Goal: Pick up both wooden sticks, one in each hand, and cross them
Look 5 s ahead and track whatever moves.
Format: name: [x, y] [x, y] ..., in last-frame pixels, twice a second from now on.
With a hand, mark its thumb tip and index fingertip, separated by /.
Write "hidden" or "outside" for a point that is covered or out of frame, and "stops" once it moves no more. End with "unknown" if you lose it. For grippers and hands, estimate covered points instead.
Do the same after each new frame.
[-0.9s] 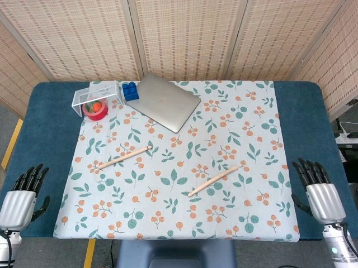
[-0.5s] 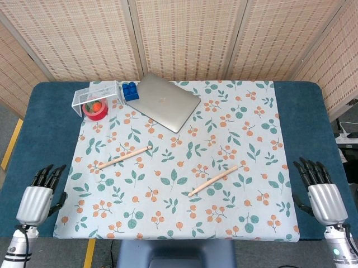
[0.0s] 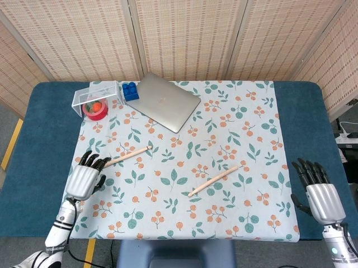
wooden stick: [125, 157] [125, 157] [125, 157] [125, 157] [124, 155] [124, 157] [121, 162] [115, 165] stops
wooden stick: [213, 181] [213, 181] [213, 181] [213, 181] [213, 181] [213, 181] [213, 181] [213, 181] [213, 181] [216, 185] [218, 187]
left robot hand: [104, 175]/[110, 159] [116, 168]/[121, 151] [116, 164]/[120, 149] [115, 164]/[118, 151] [114, 164]/[116, 153] [111, 167]/[113, 157] [105, 172]/[109, 162] [100, 175]/[103, 165] stops
right robot hand: [292, 194]/[293, 162] [299, 193]/[302, 160] [298, 194]/[300, 160] [298, 194]/[300, 161] [298, 195]/[300, 161] [285, 197]/[282, 165] [262, 195]/[253, 170] [236, 188]/[225, 172] [227, 182]/[219, 170] [226, 182]/[220, 171] [227, 183]/[221, 172]

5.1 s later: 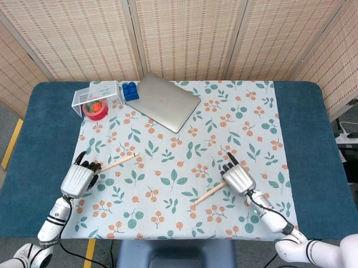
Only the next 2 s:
wooden stick: [112, 165] [111, 165] [102, 159] [116, 162] [147, 164]
wooden stick: [218, 188] [218, 185] [219, 182] [201, 174] [175, 172]
left robot hand: [97, 175]/[100, 165] [96, 175]/[99, 165] [88, 171]/[90, 161] [105, 174]/[106, 164] [131, 176]/[134, 166]
right robot hand: [227, 183]/[222, 173] [229, 183]/[223, 173] [232, 181]/[227, 170] [211, 176]/[210, 167] [185, 175]/[183, 167]

